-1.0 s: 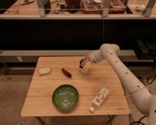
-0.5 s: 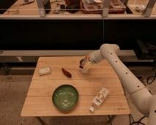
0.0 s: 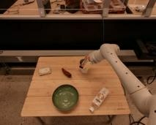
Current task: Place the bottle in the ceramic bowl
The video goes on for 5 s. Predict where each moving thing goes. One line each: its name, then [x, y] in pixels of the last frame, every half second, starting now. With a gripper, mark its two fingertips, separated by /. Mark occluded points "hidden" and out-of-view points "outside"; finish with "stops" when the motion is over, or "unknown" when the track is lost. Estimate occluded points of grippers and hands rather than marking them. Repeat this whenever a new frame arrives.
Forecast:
robot's right gripper: [89, 57]/[85, 69] [89, 57]/[85, 69] [89, 57]/[85, 69] [91, 55]/[85, 67] [99, 50]/[89, 59] [101, 49]/[90, 58] [108, 53]/[94, 60] [117, 67]/[99, 68] [118, 74]/[100, 72] [113, 85]/[95, 81] [112, 89]/[94, 84]

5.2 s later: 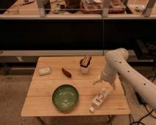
clear plastic bottle with white label: [99, 99] [99, 99] [99, 99] [99, 99] [99, 99] [98, 99] [95, 99] [87, 99] [76, 100] [70, 101] [67, 101]
robot's right gripper: [112, 89]/[94, 84] [111, 93]/[93, 87] [111, 96]/[93, 89] [112, 104]/[95, 96] [109, 105]/[93, 96] [103, 103]/[92, 94] [98, 99]/[94, 96] [85, 98]/[84, 98] [72, 100]/[71, 99] [69, 101]/[65, 100] [70, 100]/[56, 99]

